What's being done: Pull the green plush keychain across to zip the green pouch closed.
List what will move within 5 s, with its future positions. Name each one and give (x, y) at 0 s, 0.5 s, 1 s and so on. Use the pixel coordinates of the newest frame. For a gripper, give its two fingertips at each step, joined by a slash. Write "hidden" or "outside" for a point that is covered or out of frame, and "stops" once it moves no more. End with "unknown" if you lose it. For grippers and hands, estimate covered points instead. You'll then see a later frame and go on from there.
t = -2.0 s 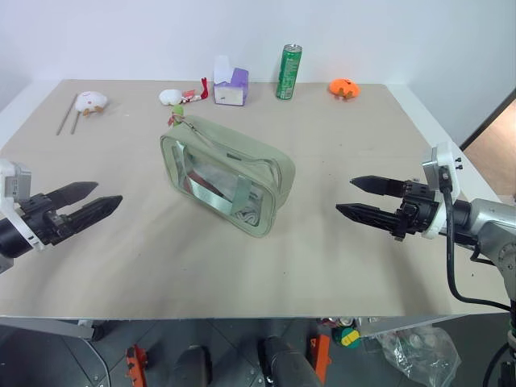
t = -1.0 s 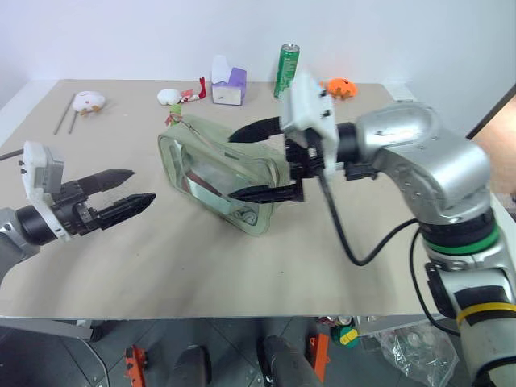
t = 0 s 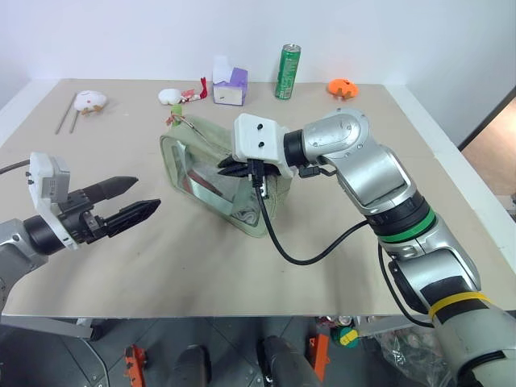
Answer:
green pouch with clear window: (227, 174) (226, 174) (226, 174) (225, 172) (228, 174) (249, 181) (255, 194) (260, 203) stops
green plush keychain: (177, 114) (177, 115) (177, 115) (177, 117) (175, 121) (178, 136) (179, 164) (181, 186) stops
left gripper: (138, 178)/(161, 201) (143, 177)/(165, 199) (147, 177)/(169, 197) (149, 177)/(171, 197) (147, 178)/(169, 197) (142, 175)/(165, 191) (137, 169)/(158, 181) (136, 165)/(156, 175) (148, 164)/(166, 177) (175, 167)/(189, 194) (184, 172)/(197, 209)
right gripper: (218, 166)/(218, 173) (228, 162)/(228, 179) (239, 159)/(239, 186) (238, 154)/(237, 181) (248, 167)/(245, 179) (289, 158)/(284, 173) (284, 161)/(283, 189) (296, 152)/(299, 189) (340, 172)/(338, 205) (328, 182)/(323, 212) (328, 187)/(320, 207)

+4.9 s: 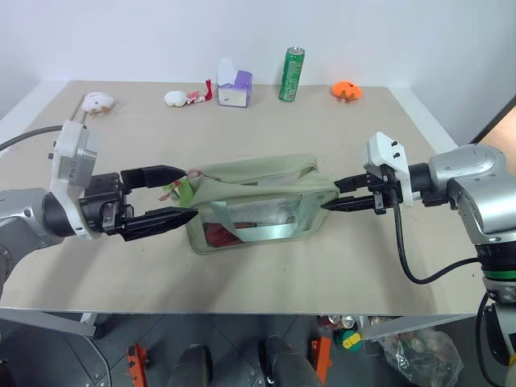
green plush keychain: (179, 189) (176, 188) (174, 188) (172, 188) (173, 187) (189, 161) (221, 164) (230, 173) stops
left gripper: (186, 173)/(198, 211) (175, 172)/(190, 201) (164, 171)/(182, 192) (155, 168)/(174, 182) (165, 177)/(172, 184) (181, 151)/(184, 156) (211, 144)/(217, 156) (214, 142)/(227, 172) (186, 163)/(197, 194) (189, 188)/(199, 209) (194, 197)/(200, 204)
right gripper: (328, 185)/(320, 206) (326, 192)/(319, 208) (324, 199)/(318, 209) (321, 205)/(316, 211) stops

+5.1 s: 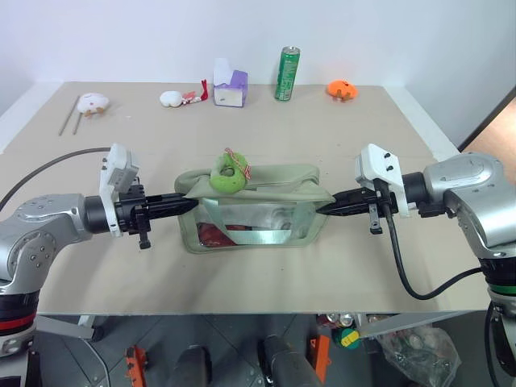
green pouch with clear window: (251, 207) (252, 207) (254, 206) (254, 206) (255, 206) (255, 206) (256, 206) (260, 206) (270, 213) (268, 213) (266, 214)
green plush keychain: (229, 173) (229, 171) (230, 169) (231, 169) (230, 168) (226, 166) (239, 162) (354, 165) (359, 203) (350, 214) (341, 226)
left gripper: (195, 198)/(199, 202) (196, 197)/(200, 201) (197, 196)/(202, 200) (198, 195)/(202, 199) (198, 194)/(202, 198) (198, 194)/(202, 198) (198, 193)/(202, 198) (200, 195)/(205, 199) (213, 201)/(218, 205) (208, 199)/(213, 203) (204, 196)/(209, 200)
right gripper: (320, 206)/(315, 211) (327, 141)/(319, 166) (290, 133)/(285, 171) (262, 127)/(263, 167) (238, 149)/(246, 183) (229, 162)/(232, 180) (243, 162)/(246, 172) (356, 167)/(358, 173) (358, 204)/(358, 210) (347, 212)/(346, 218) (335, 223)/(335, 229)

